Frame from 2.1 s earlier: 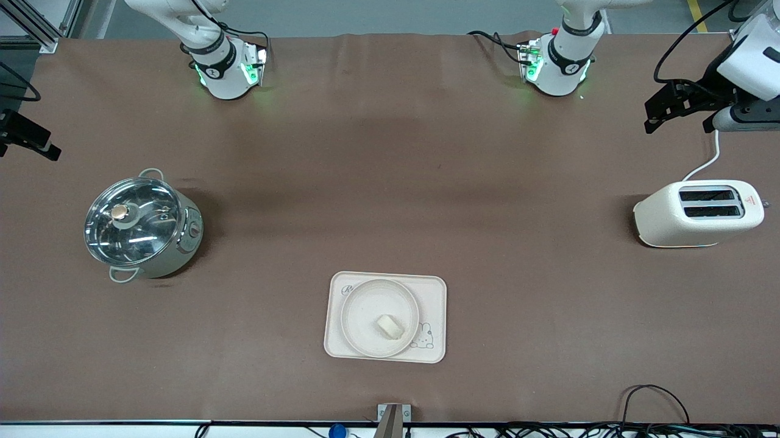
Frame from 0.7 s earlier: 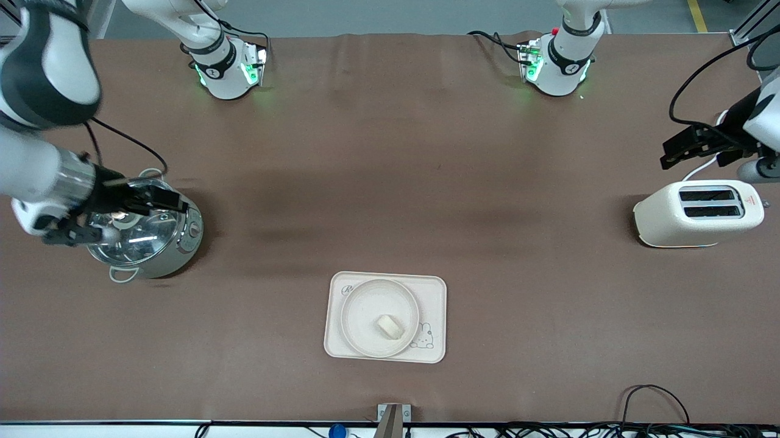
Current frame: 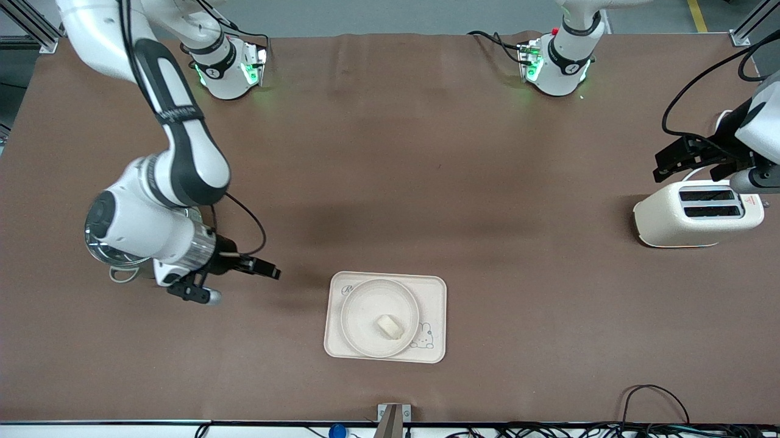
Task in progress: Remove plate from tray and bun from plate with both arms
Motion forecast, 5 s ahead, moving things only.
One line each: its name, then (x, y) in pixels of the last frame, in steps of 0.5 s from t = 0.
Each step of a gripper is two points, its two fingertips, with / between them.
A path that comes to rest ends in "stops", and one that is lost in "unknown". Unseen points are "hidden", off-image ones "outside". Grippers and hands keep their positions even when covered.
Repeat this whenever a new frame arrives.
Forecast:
round cream plate: (380, 318) (380, 318) (380, 318) (380, 318) (380, 318) (381, 309) (378, 304) (378, 263) (379, 239) (381, 228) (383, 220)
small white bun: (389, 326) (389, 326) (389, 326) (389, 326) (389, 326) (398, 300) (396, 297) (394, 258) (395, 234) (397, 223) (399, 215)
robot's left gripper: (657, 178)/(710, 177) (646, 182)/(698, 182) (637, 181)/(691, 182) (637, 181)/(692, 182) (637, 181)/(692, 182) (638, 181)/(693, 183) (633, 185)/(687, 186) (575, 199)/(623, 201) (505, 203)/(549, 197) (451, 226)/(485, 212) (408, 227)/(432, 203)
robot's right gripper: (249, 269)/(276, 275) (300, 285)/(324, 293) (328, 293)/(354, 298) (335, 299)/(352, 302) (342, 300)/(352, 302) (346, 302)/(347, 302) (345, 302)/(346, 302) (341, 259)/(342, 259) (350, 221)/(351, 221) (340, 216)/(355, 215) (263, 220)/(288, 222)

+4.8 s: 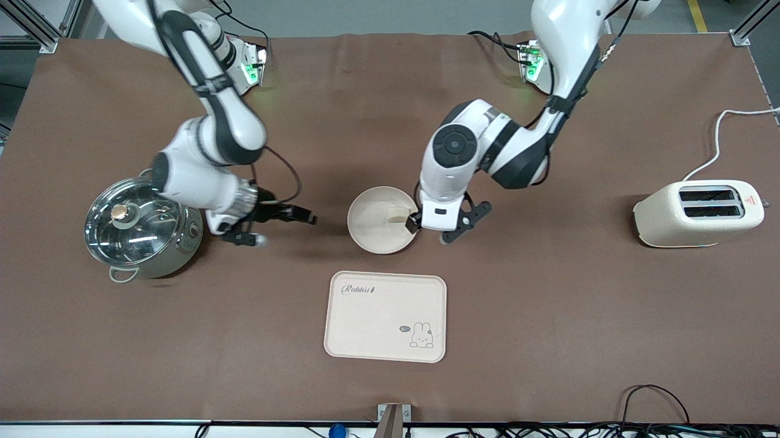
small white bun: (399, 215) (399, 215) (399, 215) (399, 215) (399, 215) hidden hidden hidden (550, 266) stops
robot's left gripper: (419, 228)/(446, 207) (394, 224)/(413, 199) (390, 219)/(404, 192) (390, 222)/(401, 197) (392, 219)/(400, 202) (397, 222)/(400, 218) (506, 261)/(509, 255) (558, 272)/(563, 264) (544, 275)/(554, 258) (590, 267)/(619, 242) (645, 206)/(695, 192)
robot's right gripper: (290, 218)/(315, 220) (231, 219)/(259, 219) (121, 205)/(158, 205) (52, 189)/(97, 189) (2, 152)/(54, 154) (3, 154)/(56, 155) (3, 154)/(55, 155) (4, 154)/(57, 155) stops

